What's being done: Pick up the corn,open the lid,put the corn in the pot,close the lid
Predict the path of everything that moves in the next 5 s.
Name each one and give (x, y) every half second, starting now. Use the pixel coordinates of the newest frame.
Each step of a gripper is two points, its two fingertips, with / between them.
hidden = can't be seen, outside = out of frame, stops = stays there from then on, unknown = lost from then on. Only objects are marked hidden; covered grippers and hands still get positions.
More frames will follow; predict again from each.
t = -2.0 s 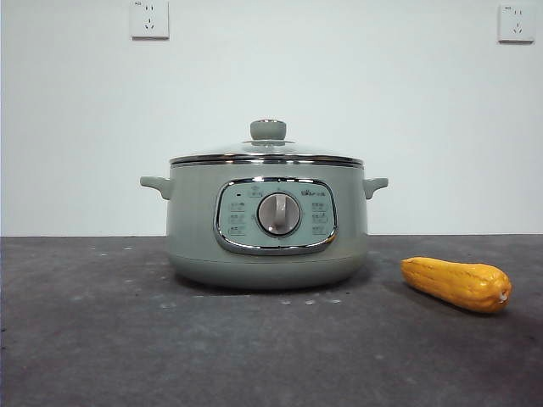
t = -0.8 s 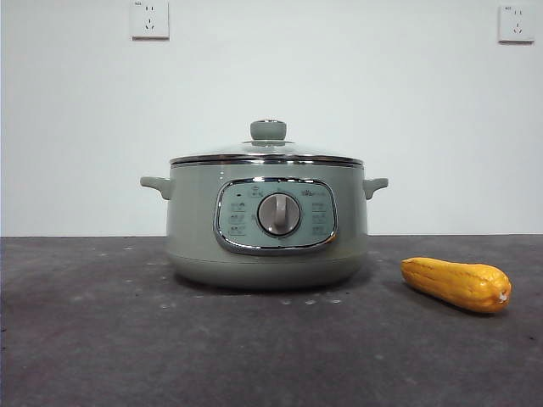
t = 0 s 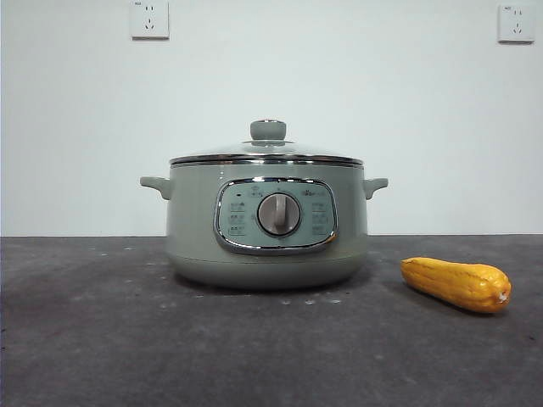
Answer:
yellow corn cob: (457, 284) (457, 284) (457, 284) (457, 284) (457, 284) (457, 284) (467, 249) (511, 4) hidden hidden hidden
left gripper: outside outside outside outside outside outside outside outside (216, 51)/(266, 21) (238, 110)/(286, 94) (251, 138)/(294, 130)
right gripper: outside outside outside outside (430, 200)/(508, 219) (438, 282)/(491, 279) (456, 259)/(489, 254) outside outside outside outside

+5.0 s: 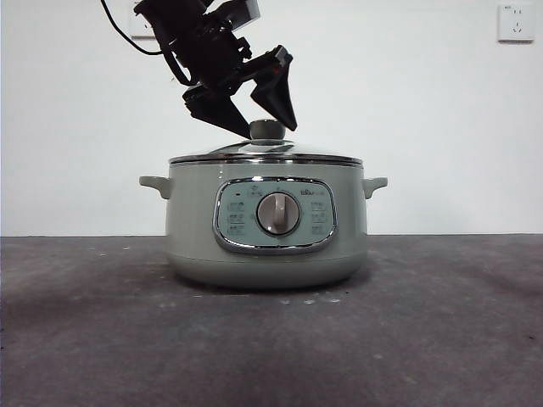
yellow corn cob: hidden hidden hidden (437, 14) (334, 48) (271, 99) hidden hidden hidden hidden hidden
glass pot lid with knob: (267, 148) (267, 148) (262, 118) (189, 25) (108, 6) (72, 3) hidden hidden (74, 2) (150, 24) (233, 77)
left gripper: (251, 138)/(294, 130) (255, 134)/(286, 131) (255, 100)/(286, 98) outside outside outside outside outside outside outside (217, 51)/(254, 46)
right gripper: outside outside outside (426, 2)/(471, 11) (326, 41)/(358, 50) (266, 144)/(294, 147) (267, 210)/(302, 209) (260, 204)/(312, 206) (271, 4)/(326, 30) outside outside

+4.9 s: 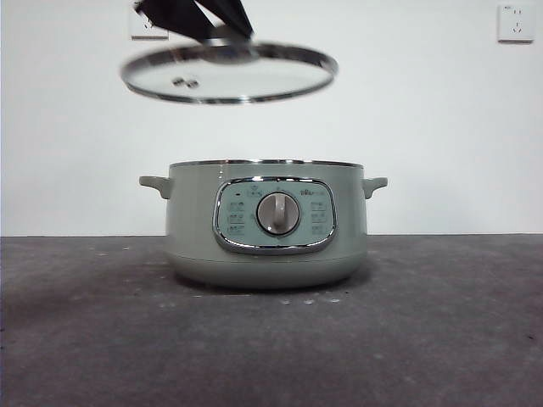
glass pot lid with knob: (229, 69) (261, 136) (268, 148) stops
left gripper: (212, 42)/(250, 36) (250, 114)/(282, 112) (256, 135)/(288, 132) (255, 131)/(288, 128) (238, 86)/(276, 75) outside outside outside outside outside outside

